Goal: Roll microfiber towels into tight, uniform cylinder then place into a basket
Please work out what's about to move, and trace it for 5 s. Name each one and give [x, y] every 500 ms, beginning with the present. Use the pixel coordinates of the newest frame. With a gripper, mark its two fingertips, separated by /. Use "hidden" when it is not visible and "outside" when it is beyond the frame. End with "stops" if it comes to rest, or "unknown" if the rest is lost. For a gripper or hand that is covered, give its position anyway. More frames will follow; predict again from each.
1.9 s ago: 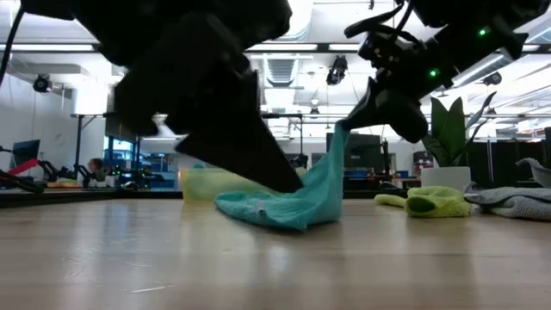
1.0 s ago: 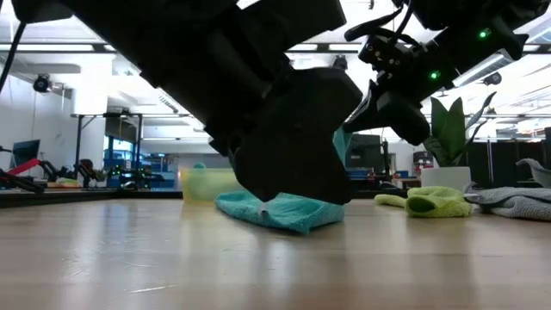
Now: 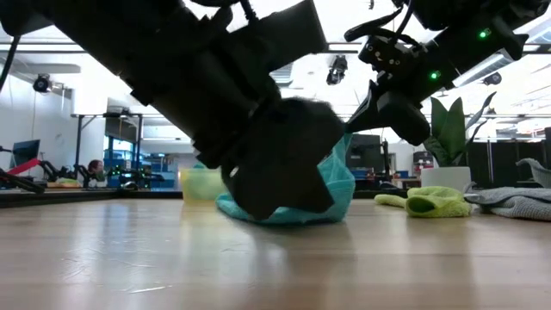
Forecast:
teal microfiber towel: [294, 193] [293, 194] [291, 195] [283, 182] [273, 127] [284, 113] [277, 126] [273, 119] [270, 113] [262, 114] [247, 129]
robot's left gripper: [306, 170]/[332, 189] [299, 183]/[327, 201] [289, 193]/[311, 212] [282, 202]/[282, 203] [236, 8]/[236, 8] outside outside outside outside outside [192, 18]/[192, 18]
robot's right gripper: [345, 130]/[345, 130] [346, 130]/[346, 130] [348, 133]/[348, 133] [347, 133]/[347, 132] [343, 68]/[343, 68] [351, 20]/[351, 20] [358, 38]/[358, 38] [353, 29]/[353, 29] [350, 11]/[350, 11] [342, 25]/[342, 25] [323, 54]/[323, 54]

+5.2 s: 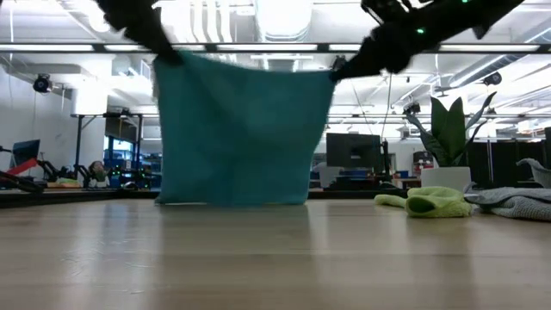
teal microfiber towel: [241, 134] [233, 153] [216, 184] [202, 212] [202, 212] [204, 208] stops
robot's left gripper: [180, 60]/[180, 60] [144, 31]/[144, 31] [89, 126]/[89, 126] [80, 137]/[80, 137] [80, 148]/[80, 148] [102, 118]/[102, 118] [101, 121]/[101, 121] [97, 128]/[97, 128] stops
robot's right gripper: [331, 79]/[331, 79] [399, 79]/[399, 79] [446, 132]/[446, 132] [439, 125]/[439, 125] [438, 123]/[431, 126] [470, 119]/[442, 143] [444, 175]/[418, 189] [442, 164]/[412, 188] [437, 191]/[409, 210] [402, 179]/[382, 195] [393, 193]/[393, 194]

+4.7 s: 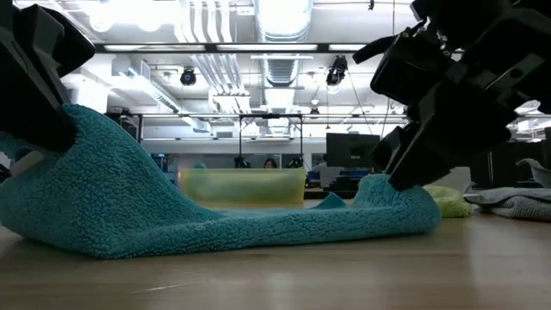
teal microfiber towel: [205, 209] [208, 207] [211, 203] [214, 195] [220, 191] [229, 192] [233, 193] [235, 203] [236, 210] stops
robot's left gripper: [98, 130]/[98, 130] [94, 131]/[94, 131] [107, 134]/[107, 134] [115, 133]/[115, 133] [133, 136]/[133, 136] [139, 151]/[139, 151] [147, 155]/[147, 155] [143, 160]/[145, 163] [148, 155]/[153, 165] [189, 135]/[195, 142] [243, 108]/[249, 116]
robot's right gripper: [396, 183]/[384, 192] [390, 180]/[390, 180] [367, 167]/[367, 167] [358, 166]/[358, 166] [339, 173]/[339, 173] [332, 175]/[332, 175] [333, 179]/[333, 179] [332, 198]/[332, 196] [322, 200]/[326, 193] [324, 152]/[327, 149] [335, 176]/[332, 172]

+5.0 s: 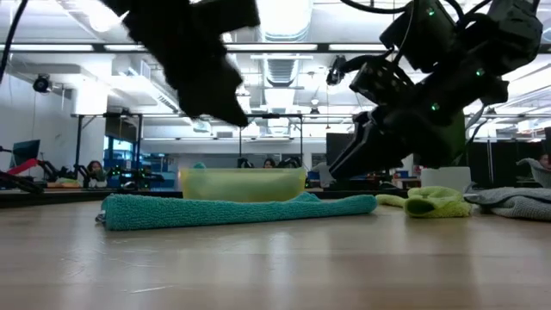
robot's left gripper: [243, 108]/[249, 116] [239, 82]/[245, 87] [246, 76]/[253, 80] [246, 70]/[252, 73] [246, 70]/[252, 73] [255, 49]/[261, 53] [248, 86]/[248, 88] [222, 129]/[218, 137] [189, 164]/[181, 176] [183, 191]/[177, 202] [156, 214]/[147, 226]
robot's right gripper: [335, 176]/[332, 172] [339, 170]/[336, 167] [346, 161]/[344, 159] [355, 158]/[353, 156] [355, 158]/[352, 156] [335, 110]/[334, 108] [373, 178]/[363, 170] [371, 213]/[357, 197] [363, 219]/[350, 202] [365, 224]/[358, 217] [371, 226]/[370, 226]

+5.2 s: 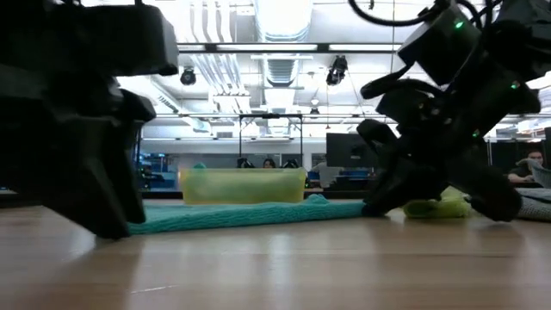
teal microfiber towel: [239, 214] [248, 216] [277, 217] [287, 218] [297, 219] [307, 220] [308, 215] [308, 223] [308, 220] [308, 220] [303, 220]
robot's left gripper: [140, 214]/[128, 226] [120, 214]/[104, 226] [108, 204]/[97, 210] [82, 201]/[82, 201] [224, 109]/[222, 110] [319, 78]/[312, 65] [340, 182]/[335, 191] [338, 168]/[336, 179] [311, 212]/[305, 231] [306, 220]/[304, 231] [296, 218]/[296, 218]
robot's right gripper: [378, 227]/[378, 227] [409, 228]/[409, 228] [462, 209]/[462, 209] [531, 207]/[531, 207] [525, 194]/[525, 194] [490, 180]/[489, 180] [491, 183]/[491, 183] [501, 191]/[500, 191] [494, 174]/[494, 174] [494, 174]/[494, 175] [505, 199]/[505, 199]

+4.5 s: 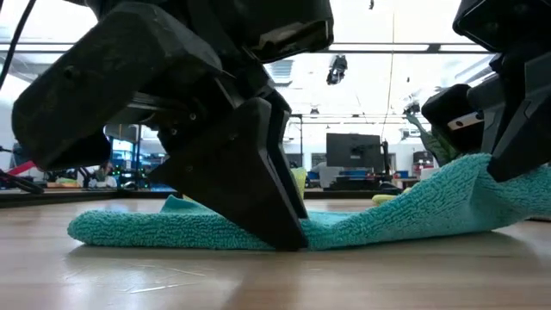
teal microfiber towel: [308, 220] [303, 220] [297, 220] [280, 220] [265, 221] [255, 223] [251, 227] [255, 227] [262, 225] [282, 229] [288, 231]
robot's left gripper: [306, 220]/[304, 231] [296, 218]/[296, 218] [301, 223]/[301, 223] [297, 232]/[297, 232] [306, 238]/[306, 238] [301, 244]/[301, 244] [286, 249]/[286, 249] [299, 237]/[299, 237] [248, 236]/[246, 238] [190, 144]/[185, 143] [179, 166]/[175, 169]
robot's right gripper: [494, 174]/[494, 175] [505, 199]/[505, 199] [506, 214]/[506, 214] [470, 208]/[469, 208] [434, 214]/[434, 214] [431, 212]/[428, 211] [508, 145]/[459, 141] [404, 188]/[384, 173] [457, 243]/[445, 239] [479, 235]/[454, 228] [460, 156]/[435, 155]

